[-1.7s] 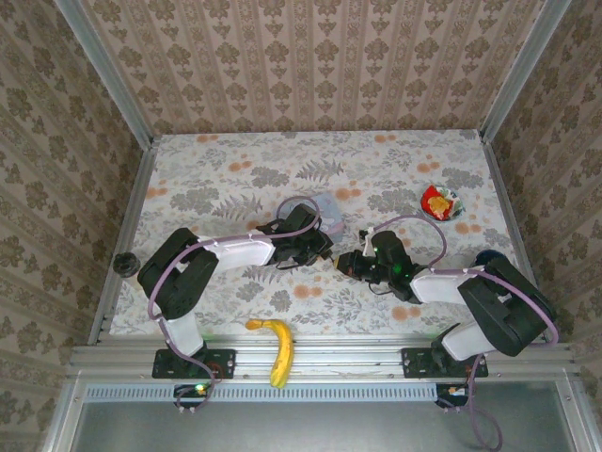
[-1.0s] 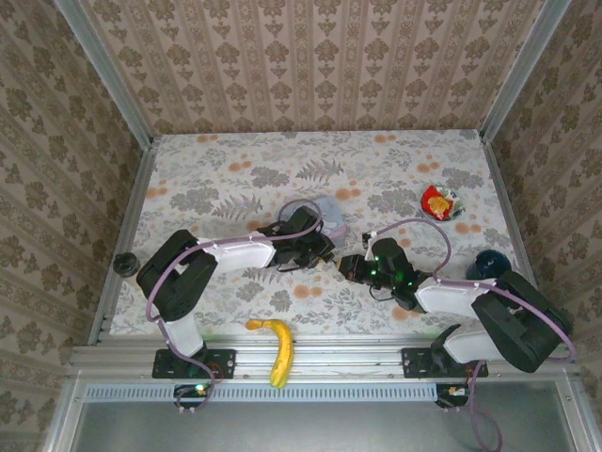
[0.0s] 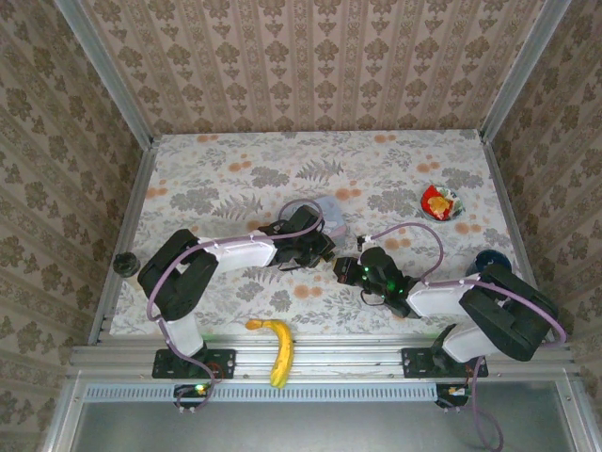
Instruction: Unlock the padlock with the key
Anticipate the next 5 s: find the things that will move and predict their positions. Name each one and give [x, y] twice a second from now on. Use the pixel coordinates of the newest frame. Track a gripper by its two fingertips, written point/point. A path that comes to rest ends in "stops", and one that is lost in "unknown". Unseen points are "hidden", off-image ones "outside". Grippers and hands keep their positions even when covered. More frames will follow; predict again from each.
robot's right gripper: [335, 263]/[336, 263] [336, 261]/[336, 262] [337, 260]/[338, 260] [335, 259]/[336, 259] [335, 258]/[336, 258] [335, 255]/[335, 255] [333, 254]/[338, 256] [335, 253]/[345, 257] [342, 250]/[348, 252] [343, 262]/[348, 264] [341, 262]/[345, 264]

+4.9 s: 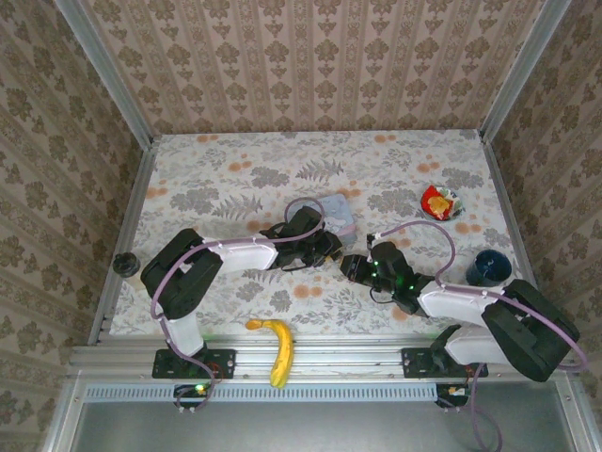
light blue tin box: [325, 222] [325, 222] [325, 221] [325, 220] [324, 220] [318, 217] [314, 214] [313, 214] [313, 214] [314, 214] [320, 216]
robot's left gripper: [334, 254]/[339, 248] [334, 253]/[339, 248] [333, 253]/[339, 247] [334, 252]/[340, 246] [333, 251]/[339, 245] [329, 248]/[334, 242] [326, 246]/[332, 240] [327, 244]/[332, 238] [327, 243]/[332, 238] [327, 244]/[333, 238] [332, 246]/[337, 241]
robot's right gripper: [342, 262]/[346, 264] [341, 262]/[341, 263] [339, 260]/[342, 261] [339, 257]/[342, 258] [340, 256]/[340, 256] [334, 253]/[334, 253] [332, 250]/[332, 251] [333, 248]/[333, 248] [333, 248]/[333, 249] [333, 247]/[334, 250] [338, 250]/[342, 260]

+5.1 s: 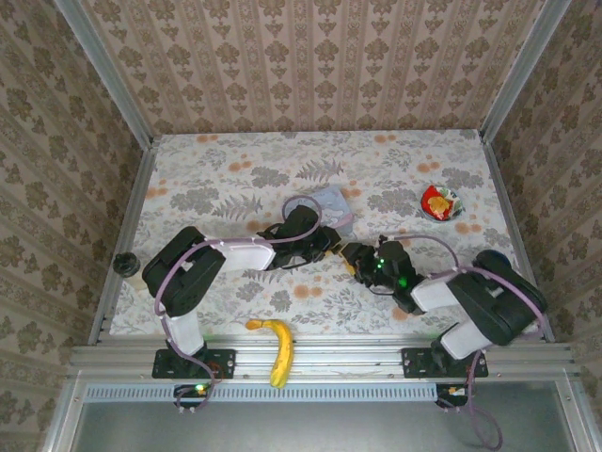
robot's left gripper: [334, 247]/[339, 242] [336, 252]/[343, 246] [336, 254]/[346, 246] [304, 273]/[330, 256] [269, 238]/[302, 233] [272, 232]/[305, 235] [271, 229]/[303, 232] [271, 229]/[304, 231] [271, 230]/[303, 231] [271, 225]/[304, 226] [275, 224]/[308, 227]
robot's right gripper: [342, 250]/[346, 259] [371, 241]/[379, 248] [367, 245]/[377, 250] [358, 249]/[368, 251] [341, 247]/[354, 246] [335, 253]/[349, 248] [336, 255]/[347, 251] [339, 253]/[343, 252] [335, 254]/[338, 254] stops

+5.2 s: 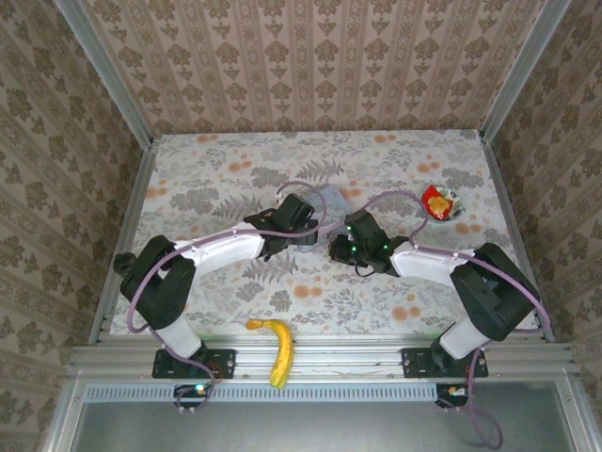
light blue tin box: [322, 218] [323, 218] [324, 218] [323, 216] [322, 215] [322, 214] [322, 214] [329, 216] [336, 218] stops
small black padlock: [335, 245] [336, 243] [338, 242] [338, 240] [338, 238] [338, 236] [340, 234] [345, 235] [350, 238] stops
robot's left gripper: [276, 225]/[309, 228] [276, 225]/[309, 228] [276, 225]/[309, 228] [277, 225]/[309, 228] [279, 226]/[310, 228] [281, 227]/[310, 228] [283, 228]/[309, 228] [275, 230]/[306, 228] [288, 226]/[319, 226] [291, 226]/[318, 226] [293, 226]/[319, 226]
robot's right gripper: [333, 250]/[334, 251] [334, 249]/[336, 250] [337, 247]/[338, 247] [337, 245]/[339, 245] [337, 241]/[339, 242] [338, 236]/[339, 237] [341, 233]/[343, 233] [345, 238]/[347, 239] [352, 245]/[354, 246] [356, 242]/[358, 243] [356, 232]/[358, 234]

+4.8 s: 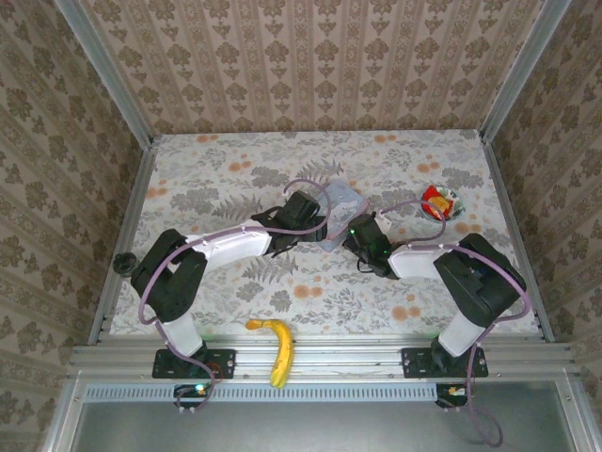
light blue tin box: [338, 215] [331, 213] [323, 210] [314, 205] [317, 202] [325, 198] stops
small black padlock: [351, 236] [350, 232] [355, 232] [360, 238] [358, 243] [349, 260] [332, 263] stops
robot's left gripper: [292, 226]/[318, 226] [293, 226]/[318, 225] [284, 219]/[299, 217] [262, 214]/[290, 208] [283, 207]/[303, 200] [294, 196]/[313, 189] [268, 192]/[292, 181] [244, 207]/[269, 197] [220, 218]/[247, 207] [209, 219]/[238, 209] [197, 227]/[228, 219]
robot's right gripper: [355, 236]/[356, 237] [354, 225]/[356, 226] [361, 230]/[363, 231] [359, 242]/[361, 243] [358, 250]/[360, 251] [348, 267]/[349, 268] [328, 265]/[330, 266] [329, 265]/[334, 267] [334, 262]/[348, 266] [352, 246]/[374, 250] [388, 237]/[422, 245]

